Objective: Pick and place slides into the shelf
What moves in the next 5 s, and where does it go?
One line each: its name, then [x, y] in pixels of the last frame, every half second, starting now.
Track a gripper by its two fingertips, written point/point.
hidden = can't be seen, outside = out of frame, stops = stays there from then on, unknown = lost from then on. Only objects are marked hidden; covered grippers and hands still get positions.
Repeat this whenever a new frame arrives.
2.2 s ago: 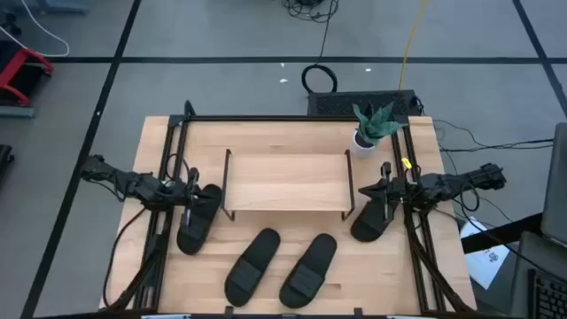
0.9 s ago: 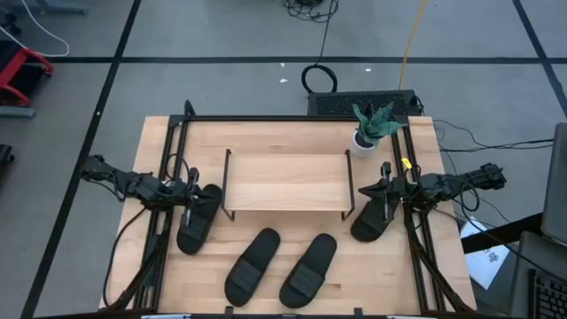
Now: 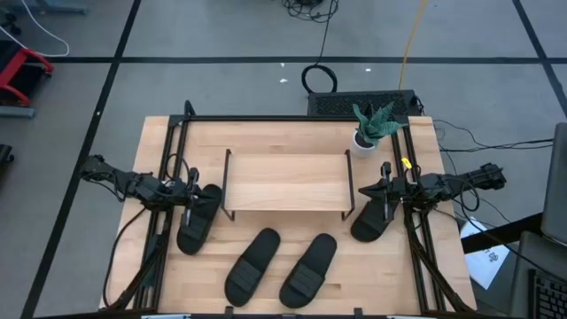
robot's left gripper: [218, 199]/[218, 201] [218, 199]/[218, 201] [218, 199]/[218, 201] [214, 191]/[214, 193] [189, 149]/[190, 151] [184, 153]/[184, 155] [192, 193]/[192, 195] [196, 214]/[197, 225] [200, 212]/[201, 227] [200, 216]/[201, 231] [202, 228]/[202, 241]

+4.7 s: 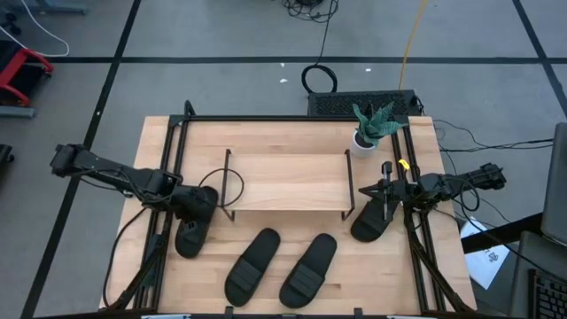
black slide sandal: [197, 222] [198, 226] [196, 229] [200, 234] [205, 217] [219, 182] [244, 172] [253, 173] [259, 176] [260, 184] [264, 188]
robot's left gripper: [198, 221]/[199, 234] [202, 228]/[202, 242] [207, 242]/[207, 242] [207, 253]/[207, 253] [207, 236]/[207, 236] [225, 203]/[225, 203] [249, 187]/[249, 187] [264, 183]/[264, 183] [272, 186]/[272, 186] [269, 197]/[269, 197] [273, 200]/[273, 200]

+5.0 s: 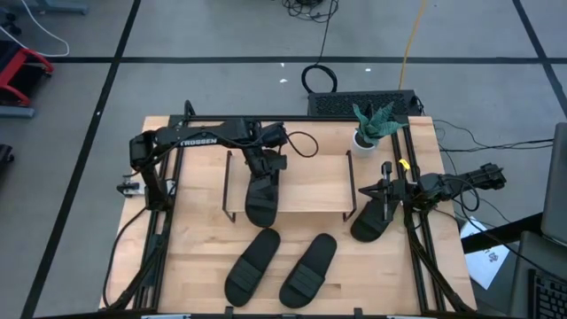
robot's left gripper: [273, 200]/[273, 200] [273, 198]/[273, 202] [274, 189]/[270, 201] [276, 182]/[272, 198] [275, 175]/[272, 191] [272, 176]/[269, 194] [267, 175]/[261, 193] [265, 165]/[258, 186] [249, 154]/[248, 158] [242, 156]/[242, 156] [223, 177]/[223, 177]

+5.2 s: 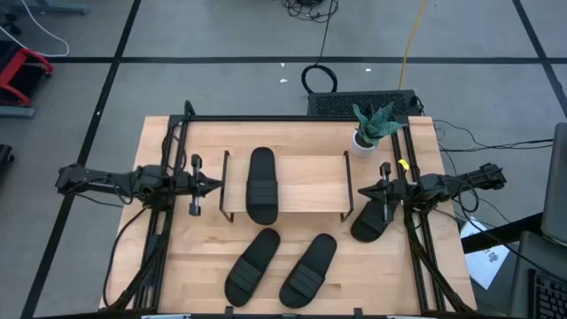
robot's left gripper: [225, 184]/[225, 184] [224, 197]/[224, 197] stops
robot's right gripper: [359, 191]/[359, 191] [360, 188]/[360, 188] [380, 161]/[382, 156] [386, 177]/[389, 169] [375, 201]/[379, 193] [372, 210]/[378, 203] [374, 217]/[380, 210] [369, 222]/[374, 214] [367, 225]/[369, 223] [368, 225]/[368, 225] [378, 239]/[378, 239]

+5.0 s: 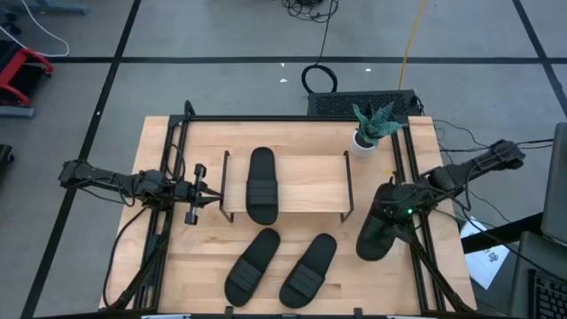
black slide sandal: [378, 222] [367, 209] [356, 172] [338, 149] [327, 155] [319, 169] [315, 177] [315, 184] [313, 190] [312, 189] [311, 184]
robot's right gripper: [378, 239]/[378, 239] [369, 229]/[369, 228] [355, 191]/[355, 191] [334, 169]/[334, 169] [329, 178]/[329, 178] [318, 185]/[318, 185] [312, 191]/[312, 191] [316, 200]/[316, 200] [313, 204]/[313, 203] [310, 199]/[309, 195] [310, 200]/[308, 191]

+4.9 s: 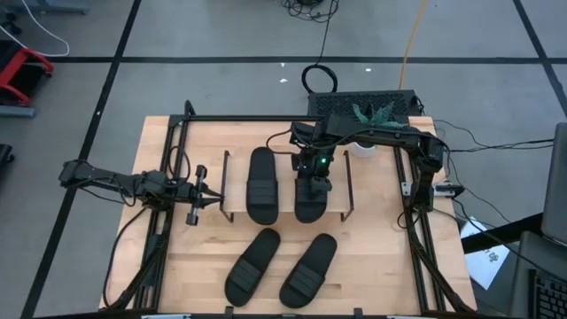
robot's right gripper: [310, 200]/[308, 191] [308, 199]/[306, 190] [310, 194]/[308, 185] [310, 189]/[308, 178] [312, 190]/[311, 180] [324, 162]/[322, 151] [351, 143]/[351, 142] [359, 161]/[359, 161] [356, 197]/[356, 197] [358, 218]/[358, 218] [358, 222]/[358, 222]

